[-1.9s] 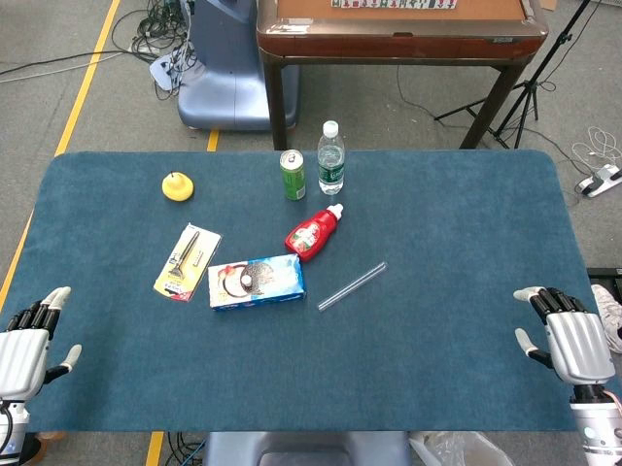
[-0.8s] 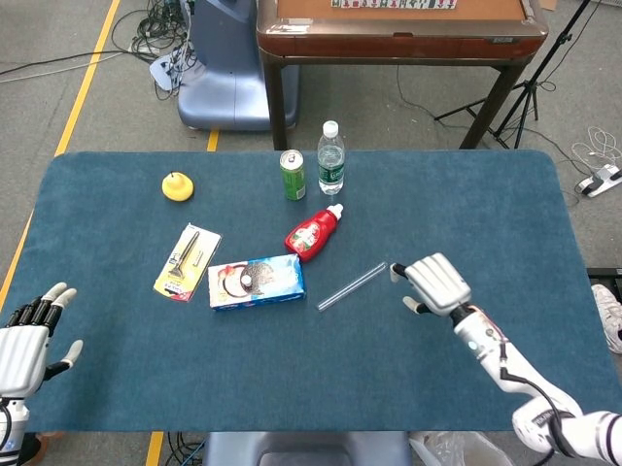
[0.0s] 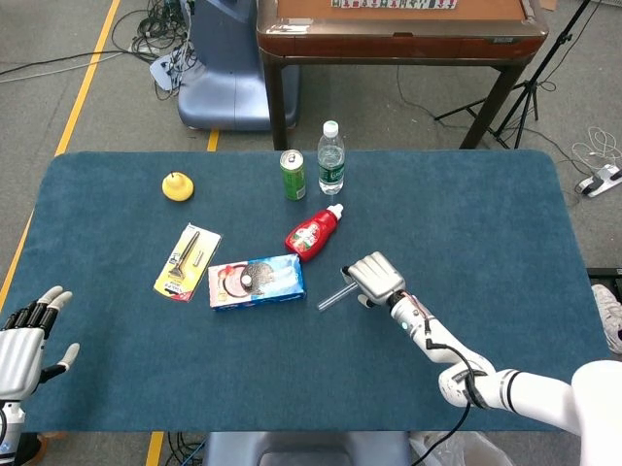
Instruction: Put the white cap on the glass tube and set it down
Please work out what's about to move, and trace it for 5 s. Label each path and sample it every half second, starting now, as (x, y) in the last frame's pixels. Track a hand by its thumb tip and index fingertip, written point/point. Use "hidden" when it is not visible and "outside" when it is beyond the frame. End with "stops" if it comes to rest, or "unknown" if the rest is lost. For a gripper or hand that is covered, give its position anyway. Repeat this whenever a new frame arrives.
clear glass tube: (353, 286) (353, 286) (353, 286) (353, 286) (357, 276) (388, 257) (422, 253) (434, 256) (439, 259) stops
left robot hand: (77, 346)/(71, 294) (76, 347)/(69, 295) (73, 347)/(67, 295) (72, 347)/(65, 295) (87, 323)/(85, 273) (149, 293)/(159, 259) (208, 284)/(224, 256) (236, 287)/(249, 264) (245, 288)/(256, 268) (244, 288)/(251, 271) (244, 287)/(250, 272)
right robot hand: (360, 297)/(348, 282) (359, 296)/(348, 282) (355, 293)/(346, 282) (353, 291)/(347, 283) (357, 283)/(350, 272) (388, 264)/(382, 252) (421, 259)/(417, 247) (432, 263)/(428, 250) (437, 266)/(433, 254) stops

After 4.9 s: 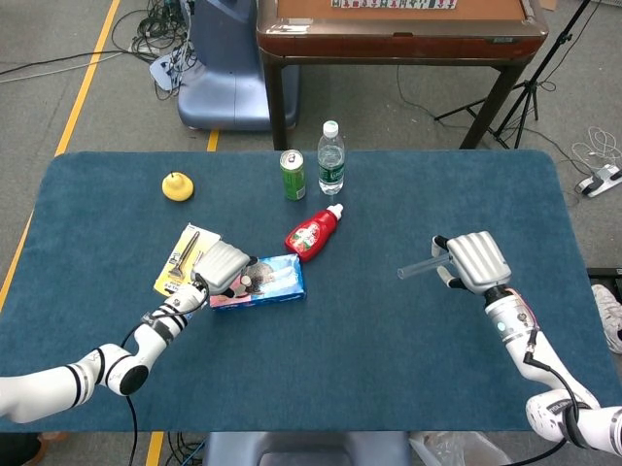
clear glass tube: (441, 260) (442, 259) (437, 259) (389, 265) (350, 264) (343, 262) (338, 262) (336, 265) (335, 266) (334, 267) (331, 275)
small white cap: (246, 281) (247, 280) (233, 267) (229, 249) (268, 262) (284, 262) (297, 262) (300, 263) (300, 265) (298, 272) (293, 293)
left robot hand: (244, 287)/(250, 272) (246, 285)/(251, 272) (231, 274)/(236, 260) (227, 256)/(230, 243) (266, 271)/(271, 255) (280, 270)/(285, 255) (292, 270)/(297, 255) (294, 271)/(300, 256) (295, 273)/(301, 257) (289, 273)/(303, 241) (265, 267)/(289, 211)
right robot hand: (438, 267)/(435, 255) (439, 267)/(435, 255) (434, 267)/(431, 254) (382, 273)/(379, 260) (338, 275)/(334, 262) (330, 273)/(326, 259) (322, 271)/(319, 258) (319, 271)/(317, 258) (317, 271)/(314, 259) (319, 273)/(316, 261) (328, 282)/(323, 270)

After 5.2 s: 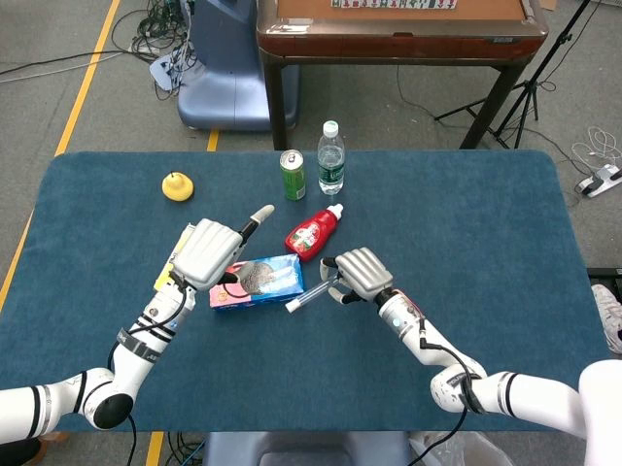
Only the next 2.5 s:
clear glass tube: (329, 283) (328, 299) (331, 309) (335, 313) stops
small white cap: (293, 305) (291, 317) (294, 329) (297, 334) stops
left robot hand: (251, 264)/(272, 208) (244, 266)/(263, 212) (243, 266)/(262, 211) (220, 264)/(235, 209) (150, 273)/(155, 227) (101, 299)/(100, 255)
right robot hand: (330, 289)/(324, 279) (328, 306)/(323, 295) (329, 318)/(323, 299) (357, 297)/(352, 279) (446, 273)/(451, 272) (508, 300)/(515, 301)

